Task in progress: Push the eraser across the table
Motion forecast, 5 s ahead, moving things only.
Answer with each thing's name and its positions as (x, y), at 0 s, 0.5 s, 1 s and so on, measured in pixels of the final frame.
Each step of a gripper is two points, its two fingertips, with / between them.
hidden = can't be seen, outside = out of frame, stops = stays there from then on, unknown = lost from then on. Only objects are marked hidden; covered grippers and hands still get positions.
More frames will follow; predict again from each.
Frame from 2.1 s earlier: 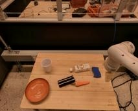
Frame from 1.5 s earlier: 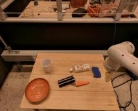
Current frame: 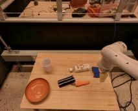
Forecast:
robot's right gripper: (101, 80)/(97, 65) (99, 81)/(93, 65) (97, 81)/(91, 66) (95, 82)/(89, 67) (94, 83)/(87, 68) (93, 84)/(86, 69) (92, 85)/(85, 70) (91, 85)/(84, 71) (90, 86)/(83, 72) (90, 87)/(82, 73) (89, 88)/(82, 74)

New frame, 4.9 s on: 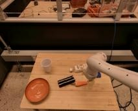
black striped eraser: (66, 81) (66, 81) (66, 81) (66, 81) (66, 81) (66, 81) (66, 81) (66, 81) (65, 81) (64, 81) (63, 82)
robot's right gripper: (89, 87)/(82, 74) (89, 88)/(81, 74) (87, 86)/(82, 77) (83, 83)/(82, 81) (81, 82)/(80, 81) (78, 82)/(78, 81) (76, 82)/(75, 81) (76, 81)/(75, 80) (74, 81)/(73, 80) (70, 81)/(69, 81) (68, 82)/(67, 81)

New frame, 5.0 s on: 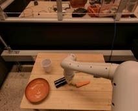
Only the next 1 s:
black striped eraser: (63, 82) (61, 82) (59, 82)
robot's right gripper: (68, 82)/(67, 81) (66, 82)/(65, 81) (65, 82)/(64, 81)

